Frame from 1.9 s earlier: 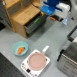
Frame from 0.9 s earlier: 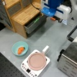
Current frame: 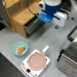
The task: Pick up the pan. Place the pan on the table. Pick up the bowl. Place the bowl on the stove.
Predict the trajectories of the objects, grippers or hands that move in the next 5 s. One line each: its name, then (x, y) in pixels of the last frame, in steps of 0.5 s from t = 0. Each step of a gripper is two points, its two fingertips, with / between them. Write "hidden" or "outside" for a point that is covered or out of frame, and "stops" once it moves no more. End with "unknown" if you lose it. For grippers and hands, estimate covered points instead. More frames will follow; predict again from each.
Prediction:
robot gripper: (47, 23)/(57, 28) (45, 27)/(55, 31) (44, 32)/(54, 36) (43, 36)/(53, 41) (43, 39)/(52, 45) (43, 42)/(52, 48) (42, 45)/(51, 50) (42, 47)/(51, 53) (42, 48)/(50, 53) (41, 49)/(50, 54) (41, 49)/(49, 54)

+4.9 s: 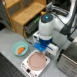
pink pan with white handle: (37, 61) (37, 61) (37, 61) (38, 60) (39, 58) (40, 55) (43, 50) (46, 45) (47, 42) (46, 41) (46, 42)
robot gripper: (41, 49)/(50, 54) (43, 50)/(48, 53) (44, 51)/(47, 53) (44, 51)/(47, 52) (45, 48)/(47, 49) (46, 45)/(48, 46) (48, 40)/(50, 41) (50, 35)/(53, 36) (51, 32)/(54, 33) (51, 32)/(54, 33) (51, 33)/(53, 34)

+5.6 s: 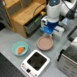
robot gripper: (51, 34)/(53, 35) (51, 34)/(54, 36) (48, 34)/(56, 37) (48, 33)/(56, 36) (49, 30)/(57, 34) (48, 28)/(57, 32) (45, 26)/(54, 30) (39, 25)/(48, 29) (32, 24)/(41, 29) (25, 25)/(34, 29) (18, 27)/(27, 32)

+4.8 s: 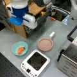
robot gripper: (20, 26)/(29, 30) (15, 28)/(24, 33) (11, 31)/(20, 35) (9, 33)/(17, 37) (7, 35)/(15, 40) (7, 36)/(15, 41) (7, 38)/(15, 43) (8, 39)/(15, 44) (9, 40)/(16, 45) (10, 41)/(17, 46) (11, 42)/(18, 47)

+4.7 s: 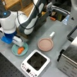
teal bowl: (20, 49) (20, 49) (20, 49) (20, 49) (19, 48) (19, 48) (20, 47) (22, 47) (23, 46) (28, 50) (32, 54)
orange toy carrot: (21, 50) (21, 50) (21, 50) (21, 50) (21, 51) (21, 51) (23, 51) (24, 51) (26, 50) (30, 54) (34, 58)
robot gripper: (10, 41)/(18, 46) (11, 42)/(18, 48) (12, 43)/(18, 47) (12, 43)/(17, 47) (13, 44)/(16, 46) (14, 44)/(15, 45) (15, 44)/(15, 45) (16, 43)/(16, 44) (17, 42)/(17, 43) (21, 46)/(22, 47) (25, 50)/(26, 50)

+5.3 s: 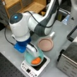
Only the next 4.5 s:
teal bowl: (34, 57) (36, 58) (38, 59) stops
orange toy carrot: (36, 61) (39, 62) (40, 63) stops
robot gripper: (28, 52)/(28, 52) (30, 53)/(31, 54) (31, 54)/(32, 55) (31, 54)/(33, 55) (30, 53)/(34, 56) (29, 51)/(36, 57) (29, 49)/(38, 55) (31, 45)/(39, 51) (34, 40)/(43, 46) (38, 36)/(47, 42)

